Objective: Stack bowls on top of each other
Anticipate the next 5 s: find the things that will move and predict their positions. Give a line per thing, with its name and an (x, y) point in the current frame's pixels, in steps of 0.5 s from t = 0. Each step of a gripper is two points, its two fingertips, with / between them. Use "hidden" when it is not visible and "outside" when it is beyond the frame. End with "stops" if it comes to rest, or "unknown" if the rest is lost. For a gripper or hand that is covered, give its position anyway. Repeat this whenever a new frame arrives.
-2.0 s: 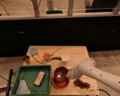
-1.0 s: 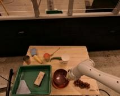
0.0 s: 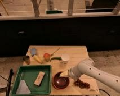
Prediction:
robot's right gripper: (72, 80)/(60, 76) (73, 79)/(60, 75) (72, 79)/(60, 74) (72, 78)/(60, 74) (72, 77)/(60, 73) stops

